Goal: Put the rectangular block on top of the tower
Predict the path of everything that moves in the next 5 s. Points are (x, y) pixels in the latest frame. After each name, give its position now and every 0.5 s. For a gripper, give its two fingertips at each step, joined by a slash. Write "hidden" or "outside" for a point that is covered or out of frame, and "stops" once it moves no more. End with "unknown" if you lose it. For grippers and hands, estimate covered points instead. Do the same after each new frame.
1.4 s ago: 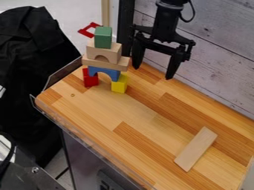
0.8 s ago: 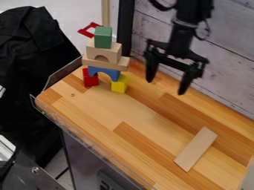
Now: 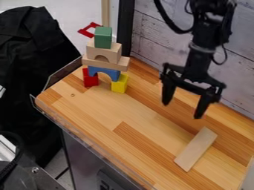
flat rectangular wooden block: (196, 149) (196, 149) (196, 149) (196, 149) (196, 146) (196, 137) (188, 98) (161, 64) (136, 36) (118, 24) (106, 21)
black robot gripper: (165, 104)/(197, 118) (176, 119)/(208, 134) (182, 130)/(213, 146) (181, 137)/(211, 153) (181, 139)/(209, 153) (182, 132)/(206, 144) (176, 95)/(200, 102) (149, 63)/(173, 67) (123, 38)/(148, 39) (106, 26)/(130, 26) (95, 25)/(118, 23)

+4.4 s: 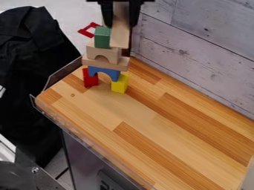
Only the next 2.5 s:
flat rectangular wooden block: (121, 25) (109, 22) (103, 25) (102, 26) stops
black robot gripper: (108, 27)/(133, 26) (97, 25)/(121, 24) (91, 29)/(115, 28) (91, 30)/(114, 29) (90, 31)/(113, 30) (90, 32)/(112, 30)

